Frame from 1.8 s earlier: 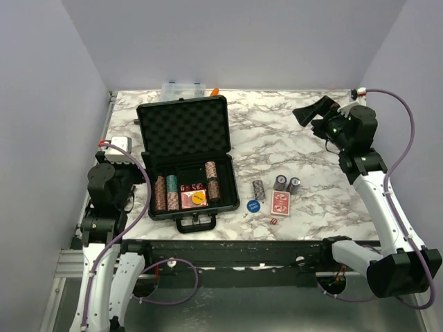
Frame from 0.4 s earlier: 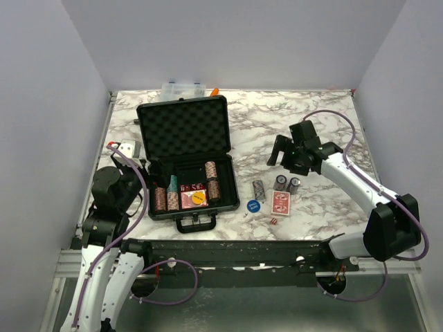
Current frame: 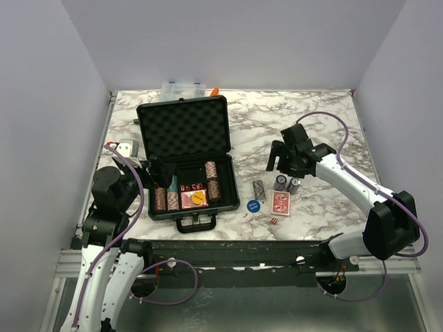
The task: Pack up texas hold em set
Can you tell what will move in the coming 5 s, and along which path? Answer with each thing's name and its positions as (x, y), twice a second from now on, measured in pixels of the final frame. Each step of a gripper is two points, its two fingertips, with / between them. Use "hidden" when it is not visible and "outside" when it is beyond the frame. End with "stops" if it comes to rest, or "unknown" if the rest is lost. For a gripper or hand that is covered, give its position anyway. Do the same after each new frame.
purple chip stack: (280, 183) (280, 183) (280, 183) (278, 183) (268, 171) (256, 162) (240, 160) (227, 162) (224, 164) stops
robot's left gripper: (151, 161)/(175, 163) (151, 161)/(175, 163) (151, 161)/(175, 163) (151, 161)/(175, 163) (149, 160)/(168, 153) (146, 153)/(158, 140) (143, 147)/(155, 132) (143, 149)/(154, 133) (144, 152)/(155, 135) (137, 157)/(160, 149) (134, 166)/(159, 161)
robot's right gripper: (268, 169)/(288, 174) (268, 174)/(287, 177) (271, 177)/(289, 180) (275, 182)/(283, 183) (273, 172)/(282, 174) (256, 159)/(264, 160) (240, 157)/(248, 158) (227, 161)/(235, 160) (222, 164)/(230, 163) stops

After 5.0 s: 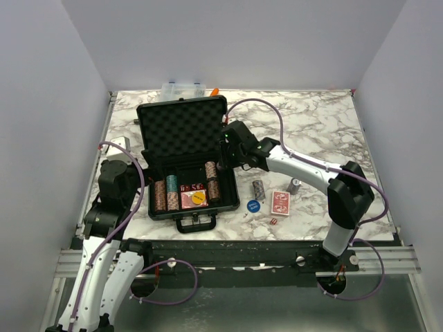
purple chip stack: (221, 164) (222, 166) (222, 167) hidden hidden hidden hidden (221, 172) (221, 173) hidden hidden
robot's right gripper: (221, 163)/(229, 161) (221, 168)/(229, 165) (223, 165)/(231, 162) (220, 166)/(228, 162) (219, 169)/(227, 165) (221, 178)/(229, 175) (217, 180)/(231, 175) (230, 182)/(230, 182) (229, 191)/(229, 191) (227, 187)/(227, 187) (227, 183)/(227, 183)

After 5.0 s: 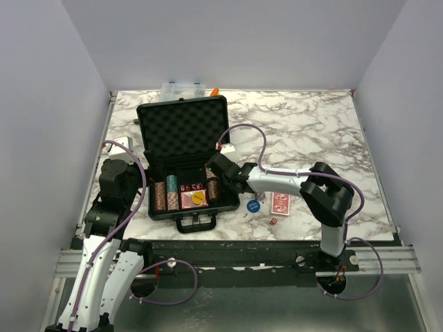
robot's right gripper: (227, 183)/(227, 183) (224, 179)/(224, 179) (225, 178)/(225, 178) (220, 173)/(223, 172) (217, 179)/(220, 178) (222, 192)/(223, 192) (219, 198)/(219, 198) (218, 200)/(218, 200) (218, 197)/(218, 197) (215, 188)/(217, 188) (212, 160)/(230, 158)

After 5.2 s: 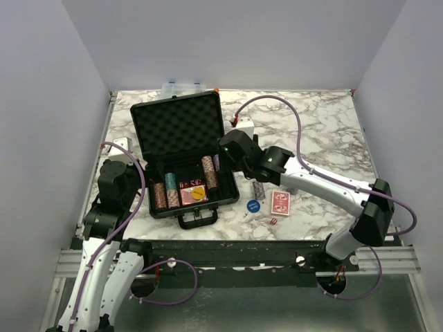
grey chip stack: (259, 190) (259, 190) (259, 190) (259, 190) (259, 190) (259, 190) (257, 186) (243, 163) (237, 168) (231, 173) (226, 178)
robot's left gripper: (136, 166)/(162, 162) (133, 167)/(159, 161) (137, 169)/(162, 164) (139, 178)/(163, 174) stops
robot's right gripper: (223, 160)/(243, 157) (249, 163)/(268, 162) (252, 179)/(269, 179) (255, 186)/(266, 185) (254, 187)/(263, 186) (253, 189)/(263, 188) (256, 187)/(264, 186) (237, 161)/(245, 160) (228, 169)/(236, 168) (222, 175)/(230, 173) (221, 179)/(228, 178)

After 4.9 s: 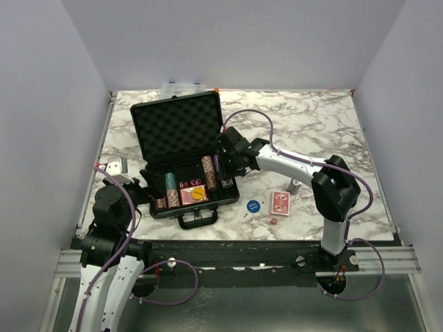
robot's right gripper: (221, 178)/(229, 177) (220, 179)/(228, 178) (215, 175)/(228, 173) (216, 174)/(225, 171) (224, 188)/(226, 188) (225, 191)/(227, 190) (226, 188)/(227, 188) (225, 189)/(227, 188) (219, 174)/(225, 172) (236, 174)/(256, 171) (262, 186)/(287, 189)

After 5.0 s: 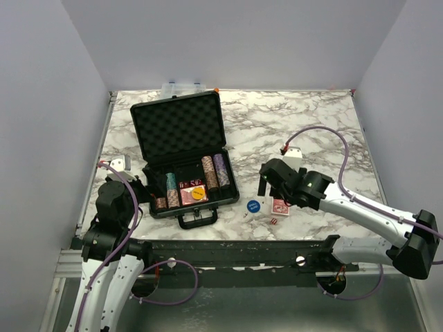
red card deck: (280, 203) (280, 203) (280, 203) (280, 202) (276, 201) (266, 187) (264, 180) (264, 178) (264, 178) (263, 178) (260, 172)
robot's right gripper: (263, 187)/(288, 190) (267, 194)/(291, 199) (271, 195)/(293, 201) (268, 197)/(290, 201) (268, 199)/(284, 201) (261, 187)/(276, 190) (255, 174)/(270, 178) (254, 168)/(275, 175) (255, 170)/(275, 176) (257, 174)/(274, 179) (255, 176)/(270, 178)

